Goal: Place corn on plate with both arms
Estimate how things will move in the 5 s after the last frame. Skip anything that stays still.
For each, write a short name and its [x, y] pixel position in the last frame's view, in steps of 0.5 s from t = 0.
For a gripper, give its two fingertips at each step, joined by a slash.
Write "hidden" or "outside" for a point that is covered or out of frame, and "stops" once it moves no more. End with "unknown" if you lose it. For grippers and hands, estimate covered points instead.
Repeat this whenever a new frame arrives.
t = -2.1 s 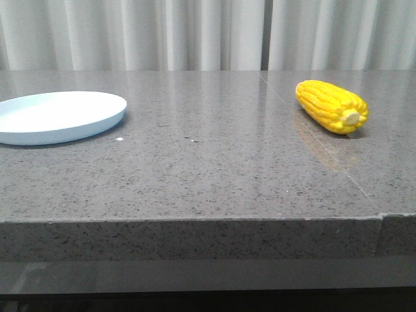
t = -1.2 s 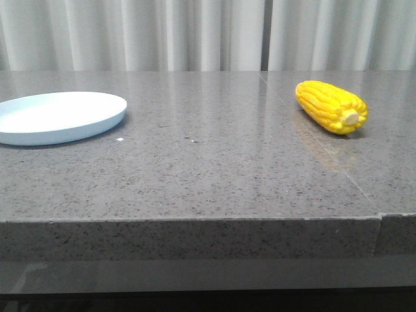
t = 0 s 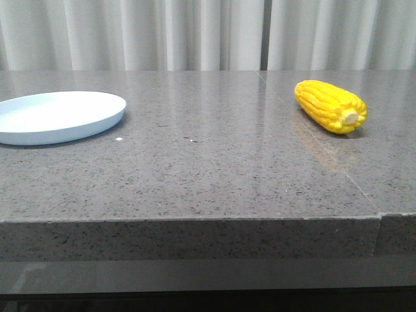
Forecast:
light blue plate: [55, 118] [55, 118] [55, 118] [55, 118] [55, 118] [77, 104] [129, 71] [172, 97] [186, 118] stops
robot's left gripper: outside outside outside outside outside/[0, 109] outside [48, 39]/[49, 38] [121, 96]/[126, 94] [39, 40]/[59, 35] outside outside

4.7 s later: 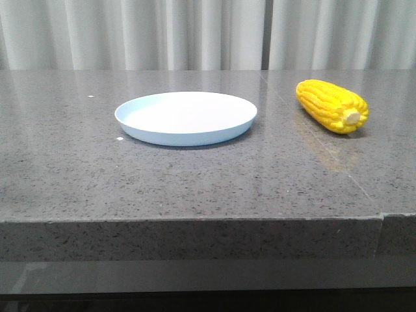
yellow corn cob: [332, 107] [332, 107] [332, 107] [333, 107] [334, 107] [321, 92] [272, 77] [214, 90] [207, 103] stops
robot's right gripper: outside outside outside [377, 38]/outside [302, 94]/[343, 101] [309, 93]/[336, 98] [252, 43]/[282, 51] [194, 88]/[223, 95] [185, 77]/[232, 90] outside outside

